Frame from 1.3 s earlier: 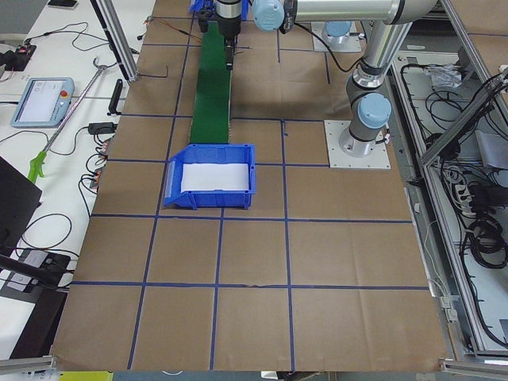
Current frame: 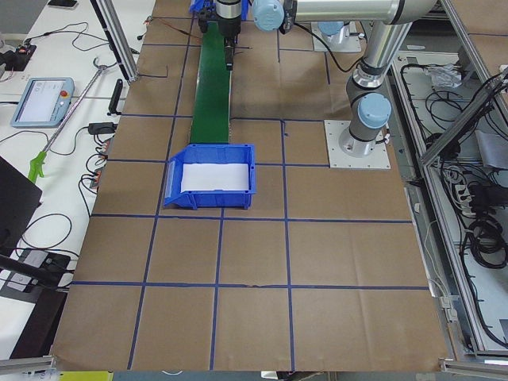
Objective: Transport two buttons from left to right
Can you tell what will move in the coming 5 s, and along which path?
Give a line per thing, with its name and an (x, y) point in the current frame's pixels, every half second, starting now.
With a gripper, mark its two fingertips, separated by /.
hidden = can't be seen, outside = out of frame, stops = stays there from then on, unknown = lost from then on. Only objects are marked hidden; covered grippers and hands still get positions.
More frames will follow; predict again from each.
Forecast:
robot's right gripper: outside outside (219, 3)/outside (218, 3)/outside outside outside outside outside outside outside outside

